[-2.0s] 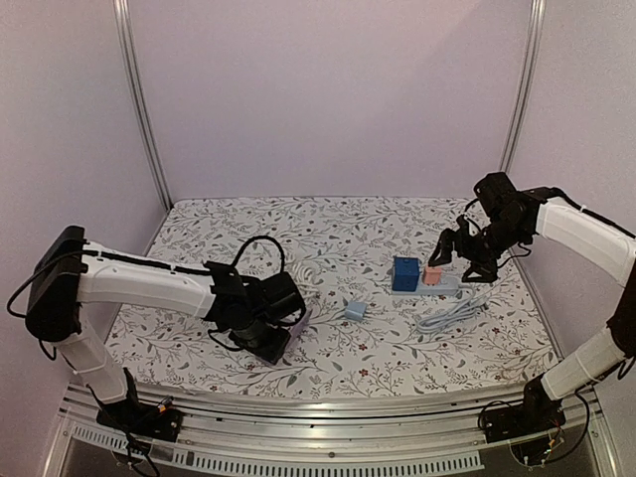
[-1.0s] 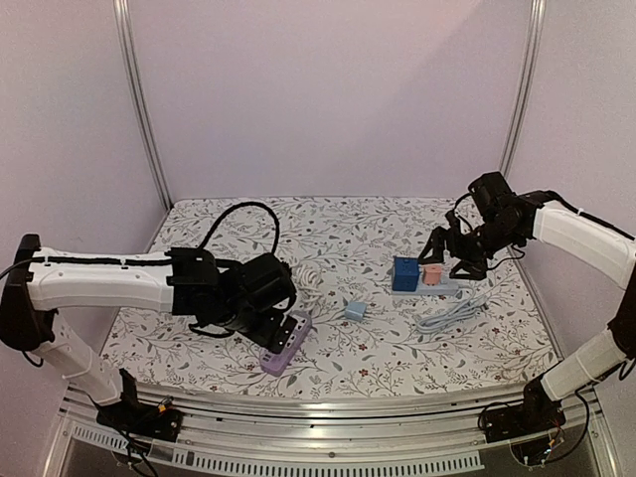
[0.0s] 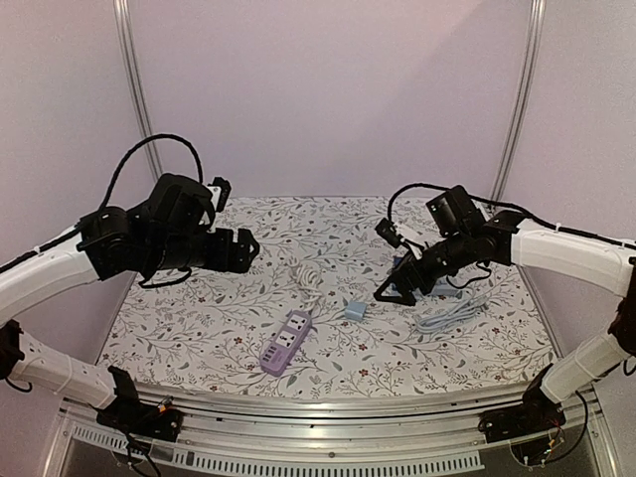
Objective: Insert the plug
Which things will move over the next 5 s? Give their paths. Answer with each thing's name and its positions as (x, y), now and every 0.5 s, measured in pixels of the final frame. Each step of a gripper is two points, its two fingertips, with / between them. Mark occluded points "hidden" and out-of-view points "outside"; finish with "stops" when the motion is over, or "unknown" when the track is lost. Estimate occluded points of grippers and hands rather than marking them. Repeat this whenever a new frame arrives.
light blue plug adapter: (355, 311) (355, 311) (355, 311) (354, 311) (352, 313) (349, 315) (351, 309) (356, 293) (359, 263) (357, 237) (352, 245)
robot's left gripper: (217, 244)/(258, 248) (229, 247)/(266, 251) (243, 245)/(275, 245) (243, 244)/(272, 244) (243, 239)/(266, 238) (242, 239)/(261, 238) (246, 244)/(267, 243) (242, 262)/(264, 259) (272, 262)/(294, 256) (331, 259)/(350, 245) (341, 248)/(354, 234)
robot's right gripper: (376, 297)/(392, 275) (358, 325)/(374, 299) (353, 323)/(373, 298) (352, 325)/(368, 302) (352, 329)/(364, 308) (353, 326)/(359, 313) (354, 326)/(362, 315) (356, 313)/(364, 302) (361, 275)/(371, 263) (356, 254)/(366, 240) (352, 259)/(362, 243)

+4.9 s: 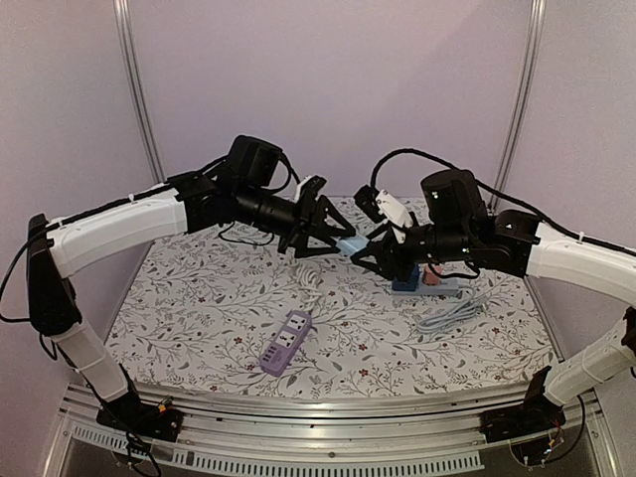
light blue plug adapter: (352, 245) (351, 245) (350, 245) (349, 247) (349, 251) (350, 257) (352, 261) (356, 259) (334, 248) (304, 246) (272, 267)
robot's left gripper: (341, 249)/(355, 233) (342, 250)/(354, 235) (342, 252)/(356, 235) (344, 249)/(352, 238) (345, 254)/(354, 243) (348, 259)/(357, 247) (353, 263)/(361, 253) (355, 260)/(363, 251) (345, 253)/(353, 244) (301, 243)/(311, 240) (269, 264)/(280, 265)
robot's right gripper: (352, 259)/(362, 244) (353, 258)/(363, 242) (349, 255)/(359, 239) (349, 262)/(357, 245) (350, 266)/(358, 248) (354, 271)/(360, 252) (354, 273)/(361, 254) (358, 271)/(365, 253) (360, 278)/(386, 244) (371, 279)/(404, 260) (360, 278)/(394, 264)

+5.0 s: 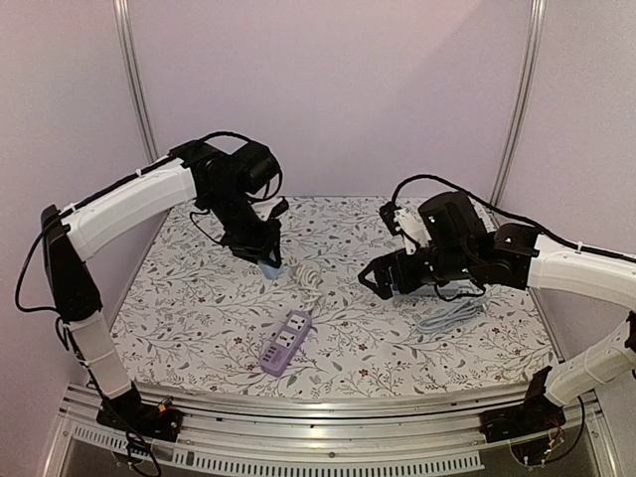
light blue plug adapter: (269, 268) (270, 274) (281, 297) (291, 308) (296, 316) stops
robot's left gripper: (268, 265)/(279, 266) (269, 270)/(279, 274) (280, 294)/(289, 299) (292, 311)/(301, 317) (294, 309)/(304, 315) (294, 312)/(304, 317) stops
robot's right gripper: (360, 278)/(394, 263) (365, 275)/(402, 263) (367, 271)/(404, 260) (370, 268)/(409, 257) (370, 269)/(409, 258) (369, 270)/(408, 259) (369, 269)/(408, 258) (369, 269)/(408, 258) (369, 270)/(407, 258) (369, 270)/(407, 259) (379, 276)/(417, 264)

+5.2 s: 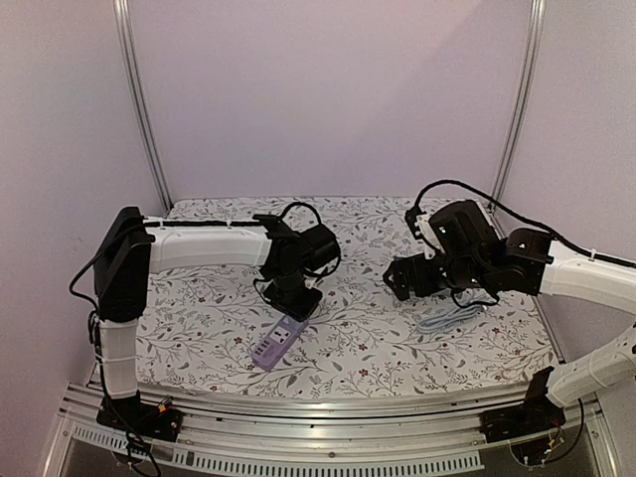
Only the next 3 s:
robot's left gripper: (292, 314)/(302, 319) (293, 313)/(303, 318) (289, 276)/(327, 289) (243, 204)/(286, 215) (154, 200)/(200, 205) (119, 208)/(166, 205) (119, 209)/(166, 206)
robot's right gripper: (384, 277)/(423, 266) (386, 276)/(425, 264) (386, 274)/(425, 262) (381, 254)/(420, 243) (432, 208)/(468, 214) (489, 207)/(517, 227) (485, 210)/(512, 230)

